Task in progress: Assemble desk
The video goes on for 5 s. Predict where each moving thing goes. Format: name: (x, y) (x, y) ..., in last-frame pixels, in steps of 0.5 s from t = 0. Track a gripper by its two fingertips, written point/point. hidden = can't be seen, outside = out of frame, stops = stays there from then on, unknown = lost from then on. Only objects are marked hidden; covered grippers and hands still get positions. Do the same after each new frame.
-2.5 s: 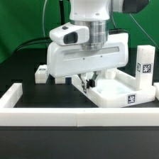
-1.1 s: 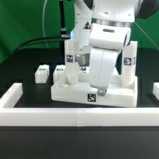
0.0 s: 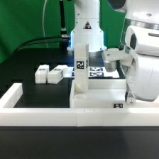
gripper: (131, 103)/(130, 102) (133, 105)/(132, 102) (129, 93)/(124, 81) (115, 75)/(112, 65) (109, 75)/(113, 67) (85, 70)/(105, 66) (61, 61)/(91, 60) (47, 58)/(78, 60) (18, 59)/(44, 60) (18, 61)/(43, 62) (25, 66)/(45, 67)

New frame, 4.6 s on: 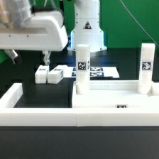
gripper: (19, 63)/(43, 64) (26, 66)/(45, 67) (29, 66)/(47, 68) (33, 65)/(50, 66) (37, 62)/(54, 63) (39, 64)/(56, 66) (42, 67)/(60, 70) (47, 70)/(64, 74) (47, 71)/(65, 74) (46, 71)/(65, 72) (48, 65)/(66, 66)

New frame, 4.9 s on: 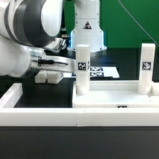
gripper: (47, 67)/(65, 68) (50, 66)/(67, 67) (50, 66)/(68, 68) (50, 68)/(67, 70) (49, 68)/(66, 70) (50, 68)/(67, 70) (47, 68)/(65, 69) (47, 68)/(64, 71) (48, 66)/(65, 69) (50, 66)/(67, 66) (50, 68)/(68, 66)

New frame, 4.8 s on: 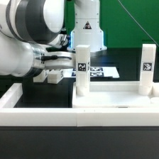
white table leg: (41, 73) (41, 73) (41, 73) (40, 73) (40, 72) (39, 72) (38, 72) stops
gripper: (50, 67)/(68, 66) (50, 69)/(68, 66) (47, 70)/(64, 66) (46, 70)/(64, 66) (46, 69)/(63, 66) (45, 68)/(62, 66) (43, 68)/(60, 66) (42, 64)/(60, 62) (48, 65)/(66, 65) (48, 66)/(67, 67) (50, 72)/(68, 72)

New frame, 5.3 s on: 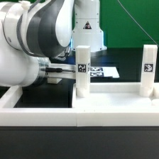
white table leg: (57, 74) (58, 74) (60, 74) (57, 68) (54, 58) (48, 55) (41, 48) (32, 49) (32, 53) (36, 55) (79, 61)
gripper: (49, 73)/(68, 74) (53, 74)/(64, 74) (54, 74)/(62, 74) (49, 68)/(57, 67) (44, 55)/(53, 53) (37, 52)/(46, 49) (30, 45)/(41, 42) (19, 37)/(32, 34) (22, 40)/(36, 38) (23, 42)/(37, 39) (75, 42)/(90, 41)

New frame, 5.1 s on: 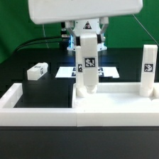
white table leg: (90, 62) (114, 61) (123, 61) (145, 59) (149, 63) (158, 67) (158, 69) (158, 72) (158, 73) (158, 76) (158, 79)
gripper: (82, 46)/(97, 44) (93, 43)/(108, 42) (114, 44)/(129, 43) (134, 42)/(149, 41) (141, 45)/(156, 44) (150, 48)/outside (150, 51)/outside (154, 53)/outside (154, 54)/outside (153, 57)/outside (152, 62)/outside

